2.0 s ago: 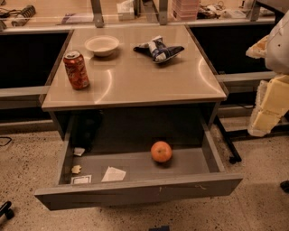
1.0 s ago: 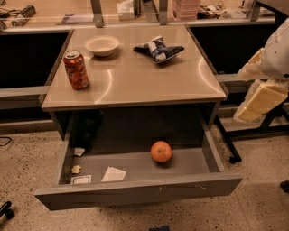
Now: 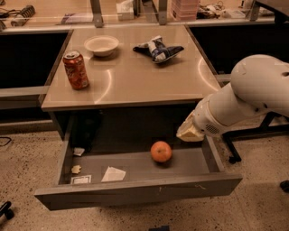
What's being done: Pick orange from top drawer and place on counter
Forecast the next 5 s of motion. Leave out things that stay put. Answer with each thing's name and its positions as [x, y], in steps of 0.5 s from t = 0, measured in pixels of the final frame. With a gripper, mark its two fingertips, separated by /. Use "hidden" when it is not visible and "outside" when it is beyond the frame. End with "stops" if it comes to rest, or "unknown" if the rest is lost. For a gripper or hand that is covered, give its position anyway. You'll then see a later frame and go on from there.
robot gripper: [184, 139]/[178, 134] [186, 142]/[179, 137] [183, 149]/[177, 144] [178, 156]/[175, 146] [173, 161]/[174, 139] [168, 167]/[174, 133] [161, 167]/[168, 131] [157, 169]/[163, 133] [156, 169]/[160, 136] [155, 167]/[158, 139] [154, 166]/[156, 142]

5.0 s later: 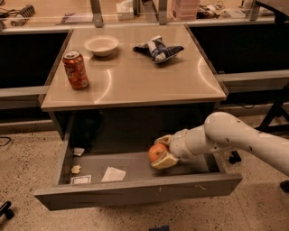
orange: [159, 154] [150, 142] [146, 125] [146, 108] [151, 94] [159, 76] [167, 64] [171, 63] [175, 67] stops
robot gripper: [154, 166]/[156, 142] [146, 156]/[147, 130] [140, 139]/[143, 111] [139, 123]/[145, 93] [143, 109]/[151, 80] [151, 90]/[159, 64] [158, 76]/[167, 54] [163, 74]/[172, 54] [167, 77]/[176, 58] stops

